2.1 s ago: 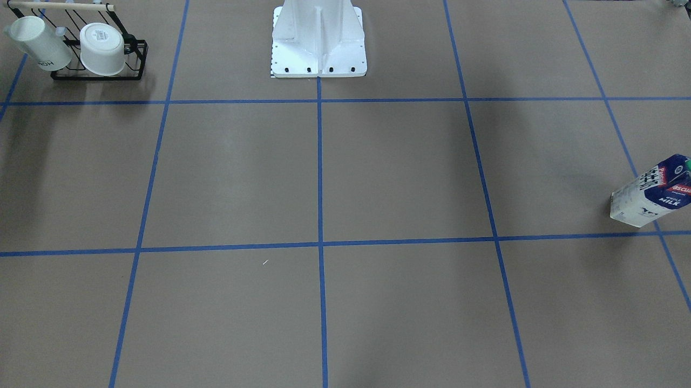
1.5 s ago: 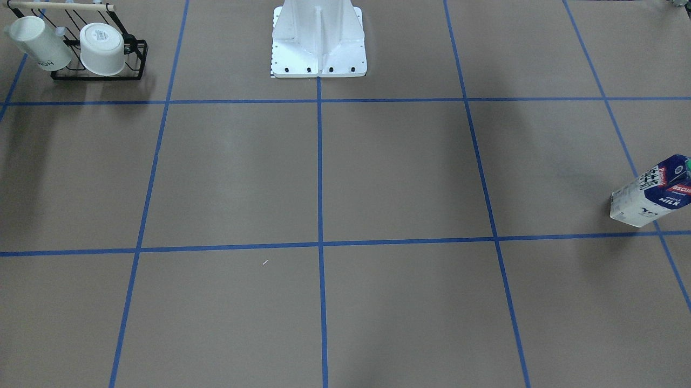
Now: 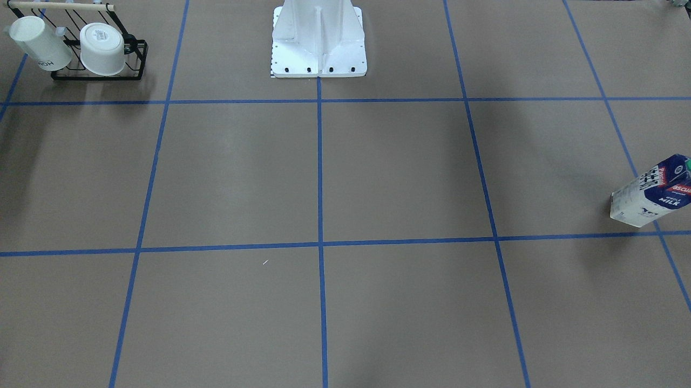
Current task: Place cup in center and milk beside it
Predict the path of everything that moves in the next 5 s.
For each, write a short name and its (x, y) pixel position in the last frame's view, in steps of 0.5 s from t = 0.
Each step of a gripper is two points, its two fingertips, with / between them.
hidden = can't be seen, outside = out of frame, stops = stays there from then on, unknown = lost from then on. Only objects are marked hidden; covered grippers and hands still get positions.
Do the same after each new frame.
white mug: hidden hidden hidden hidden hidden hidden hidden (262, 192) (294, 173) (321, 157) (322, 158)
robot's right gripper: outside outside outside outside outside outside (153, 220)/(151, 221) (270, 181)/(268, 181) (324, 155)/(322, 155) (341, 151)/(338, 151) (350, 157)/(331, 156)

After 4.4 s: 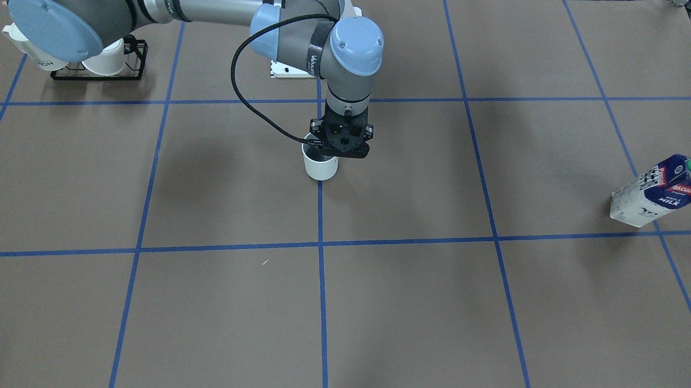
blue and white milk carton: (653, 192) (653, 192) (653, 192) (653, 192) (653, 192) (653, 192) (653, 192) (653, 192) (653, 192) (653, 192) (630, 192)
robot's left gripper: outside outside outside outside outside outside outside outside/(678, 164) outside/(665, 179) outside/(666, 185) (678, 192)/(655, 181)
robot's right gripper: (339, 151)/(337, 151) (346, 156)/(334, 155) (346, 164)/(301, 166) (179, 210)/(120, 221) outside outside outside stops

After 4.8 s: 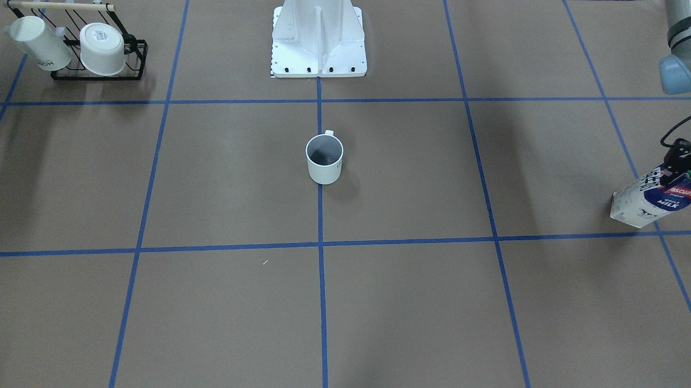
blue and white milk carton: (652, 193) (597, 190) (543, 187) (484, 180) (414, 162) (368, 150) stops
robot's left gripper: (689, 195)/(663, 185) (666, 188)/(647, 179) (610, 180)/(591, 173) (501, 170)/(481, 167) (406, 146)/(385, 145) (382, 135)/(362, 134) (381, 137)/(361, 137) (395, 135)/(354, 133) (480, 152)/(433, 142) (638, 170)/(585, 156) outside

